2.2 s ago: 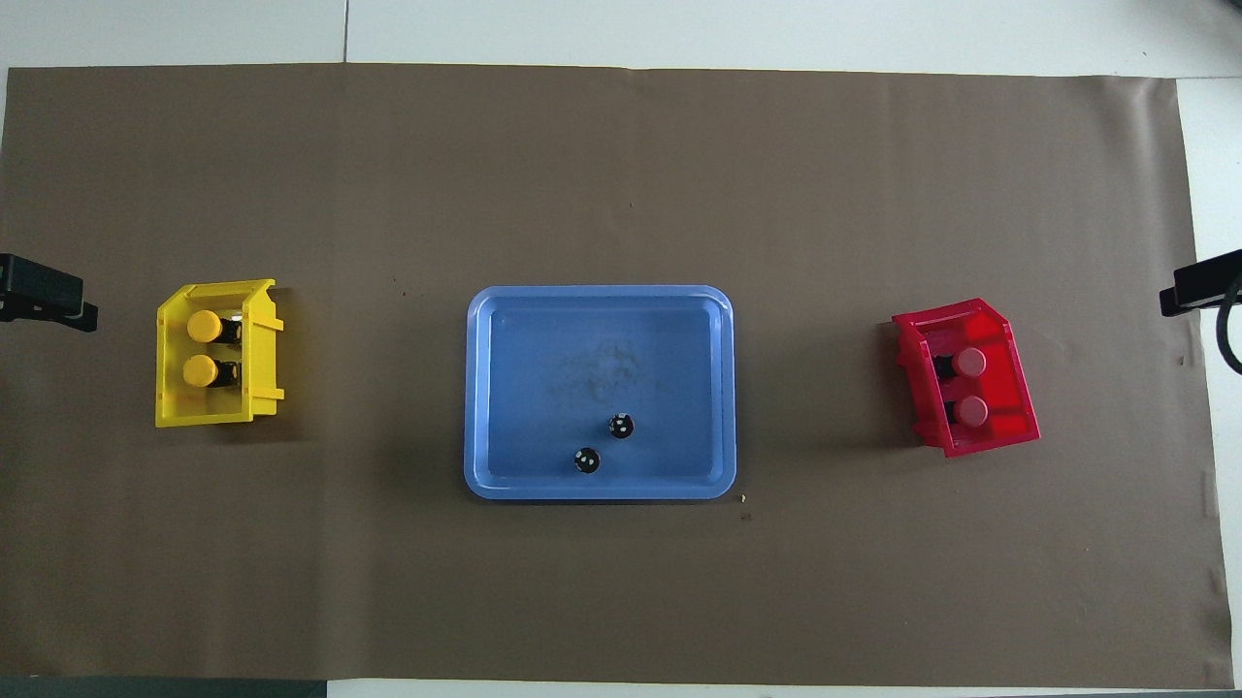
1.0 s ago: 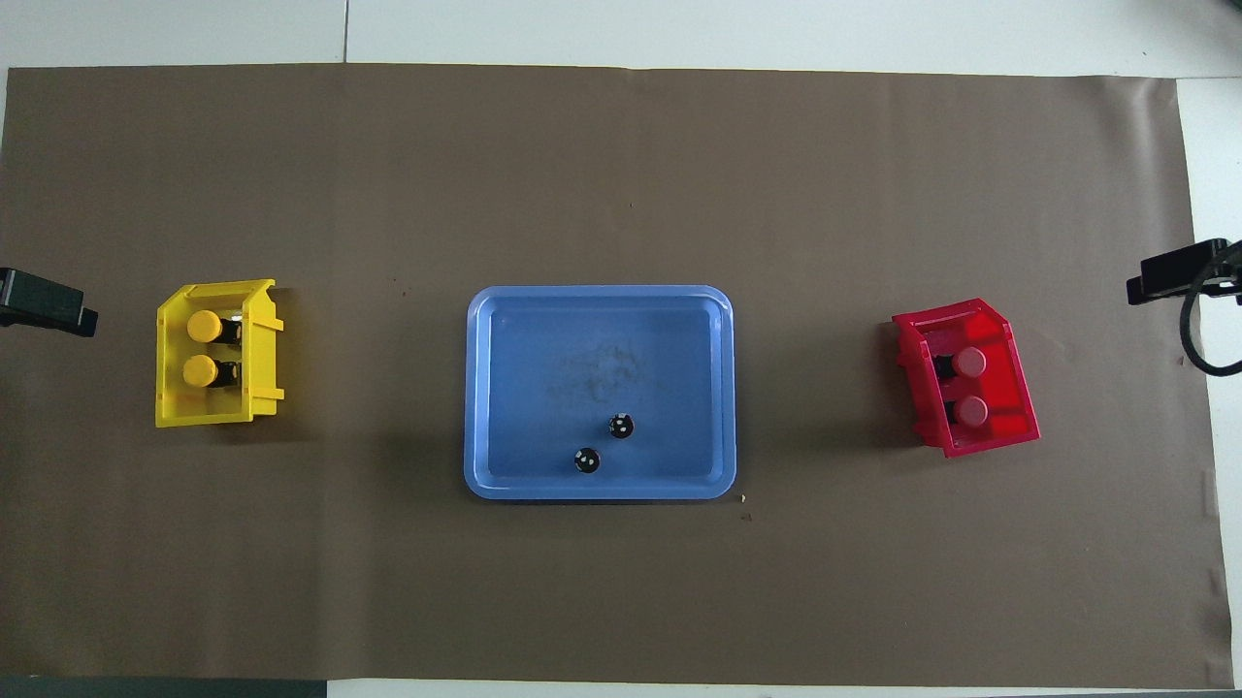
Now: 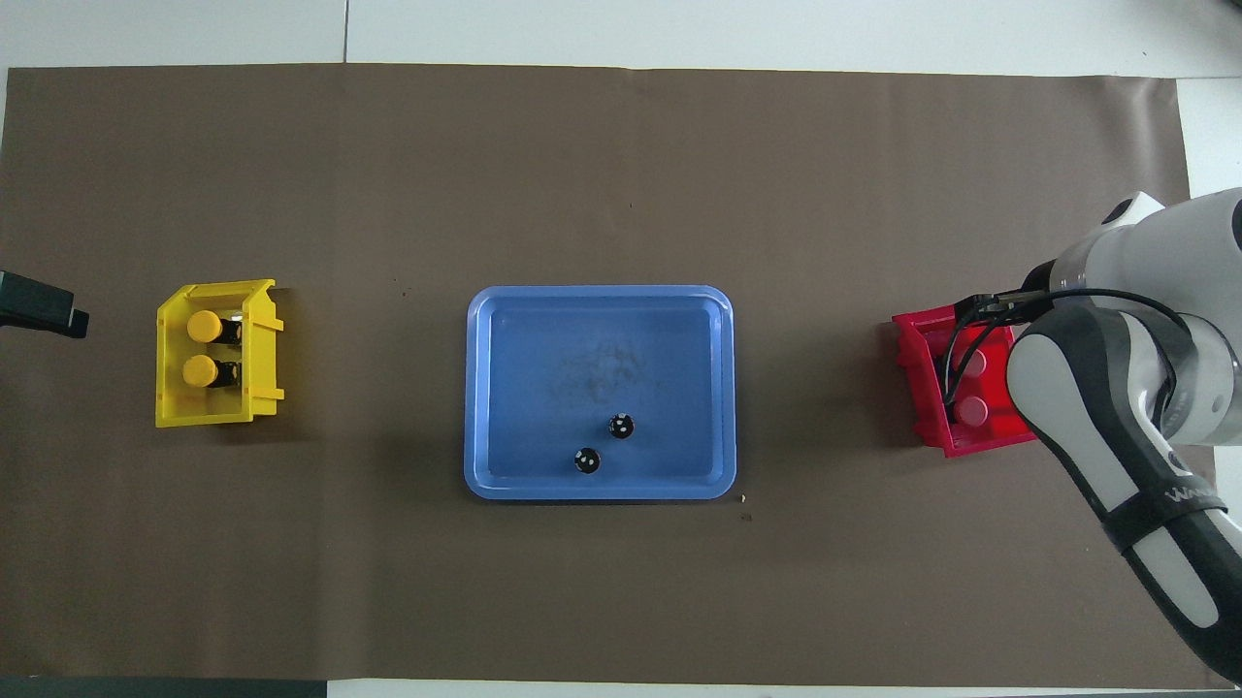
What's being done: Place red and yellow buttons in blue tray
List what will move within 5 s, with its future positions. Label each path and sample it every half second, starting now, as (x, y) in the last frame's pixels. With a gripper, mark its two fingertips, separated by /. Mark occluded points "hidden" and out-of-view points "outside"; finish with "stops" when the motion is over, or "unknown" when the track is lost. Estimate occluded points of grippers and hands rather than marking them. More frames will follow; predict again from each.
red button: (963, 363) (963, 363) (963, 363) (963, 363) (963, 363) hidden (895, 295) (729, 304) (622, 321) (619, 337) (622, 337)
robot's left gripper: (72, 324)/outside (73, 324)/outside (77, 328)/outside (95, 334)/outside (199, 312)/(117, 314) (216, 298)/(150, 300) (210, 313)/(162, 320) (220, 318)/(172, 325) stops
robot's right gripper: (1016, 313)/(964, 317) (986, 324)/(941, 328) (984, 335)/(940, 341) (979, 347)/(938, 353) (974, 358)/(940, 363) (976, 361)/(947, 365) (980, 304)/(945, 307) (722, 295)/(688, 288) (638, 327)/(608, 319) (640, 334)/(611, 327) (671, 322)/(615, 308)

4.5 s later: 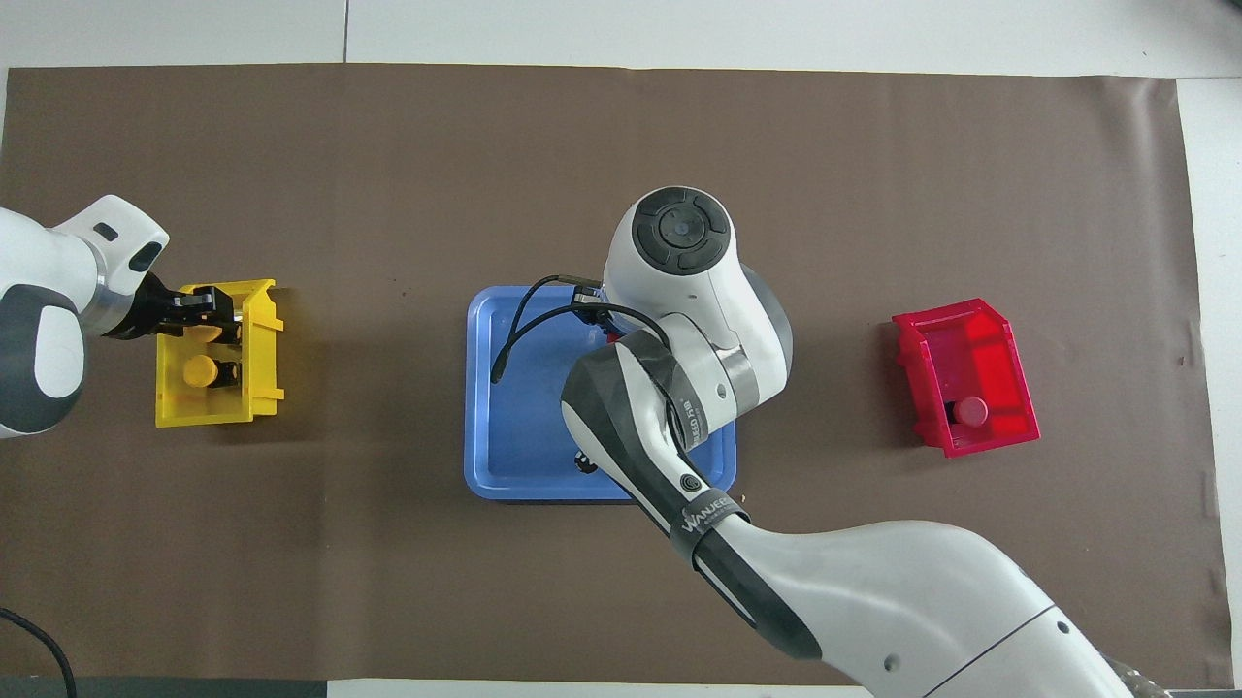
yellow button: (213, 328) (213, 328) (213, 328) (204, 322) (228, 311) (410, 332) (544, 348) (553, 330) stops
robot's left gripper: (224, 318)/(176, 325) (224, 316)/(177, 323) (226, 318)/(181, 326) (219, 318)/(187, 323) (197, 288)/(160, 296) (436, 319)/(400, 330) (556, 332)/(524, 343) (561, 315)/(531, 327) (561, 318)/(531, 328) (567, 320)/(532, 331) (570, 324)/(526, 337)
robot's right gripper: (640, 334)/(611, 327) (669, 323)/(614, 309) (937, 261)/(865, 260) (1015, 350)/(948, 359) (1001, 380)/(942, 395) (1015, 392)/(964, 407) (1008, 391)/(959, 406) (1006, 394)/(957, 409) (994, 392)/(945, 407) stops

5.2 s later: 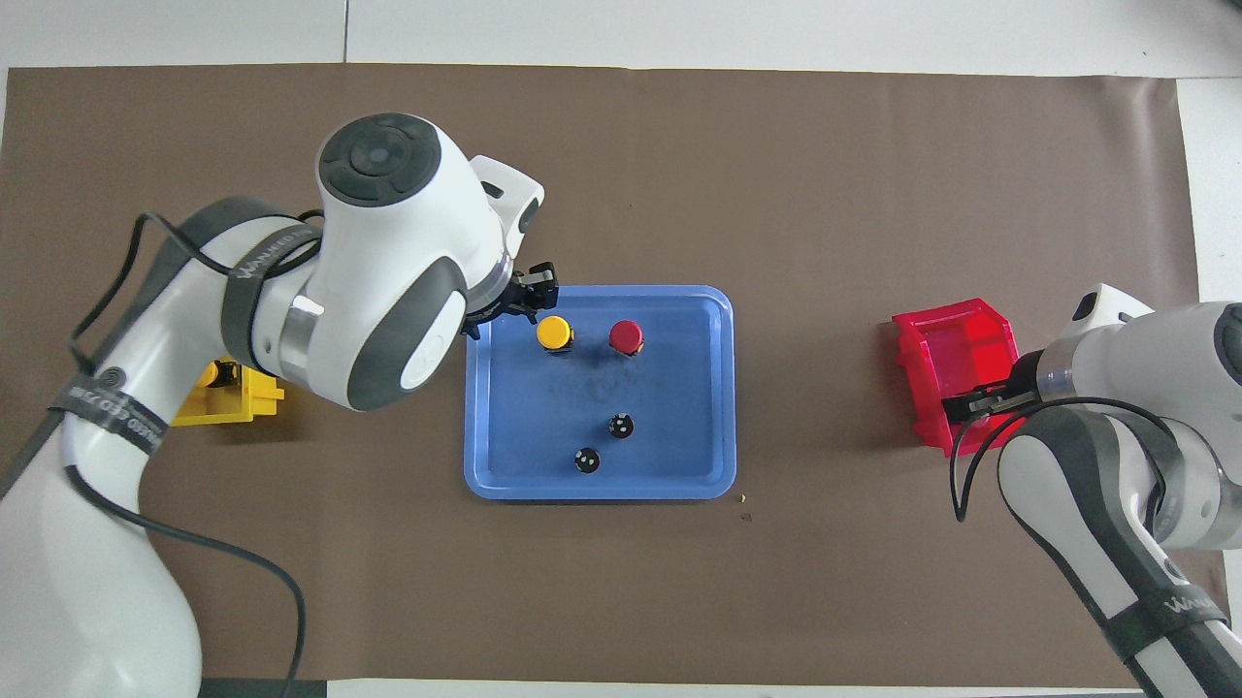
red button: (966, 411) (966, 411) (966, 411) (966, 411) (969, 407) (897, 342) hidden hidden (696, 324) stops
yellow button: (210, 372) (210, 372) (210, 372) (210, 372) (210, 372) (210, 372) (210, 372) (178, 360) (222, 345) (381, 323) (471, 331)
robot's left gripper: (526, 313)/(474, 328) (257, 281)/(165, 301) (179, 298)/(119, 307) (189, 326)/(134, 334) (213, 356)/(159, 364) (220, 363)/(168, 370) (224, 366)/(178, 372) (205, 359)/(173, 363) (219, 335)/(179, 342) (391, 313)/(356, 317) (494, 322)/(461, 326)
robot's right gripper: (1001, 390)/(949, 405) (1003, 393)/(954, 407) (1000, 398)/(952, 411) (994, 404)/(953, 415) (988, 400)/(959, 408) (964, 332)/(929, 338) (719, 331)/(685, 329) (717, 325)/(686, 323) (740, 311)/(676, 304) (1024, 254)/(929, 238) (1232, 308)/(1127, 296)

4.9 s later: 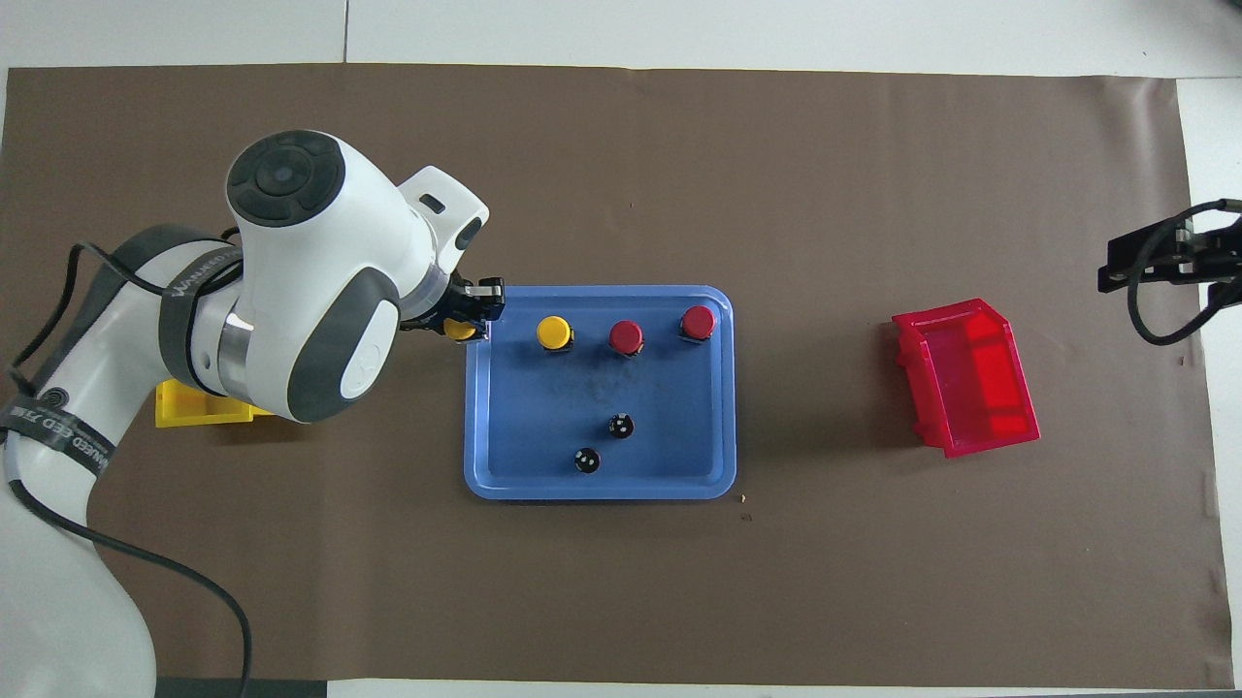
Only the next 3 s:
yellow button: (464, 328) (503, 343) stops
robot's left gripper: (476, 318)/(443, 322) (526, 339)/(494, 342) (518, 337)/(487, 340) (516, 338)/(484, 341) (520, 335)/(475, 340) (421, 309)/(336, 328) (273, 309)/(171, 327)
robot's right gripper: (1213, 296)/(1109, 281) outside/(1157, 316) outside/(1168, 324) outside/(1161, 324) outside/(1137, 324) stops

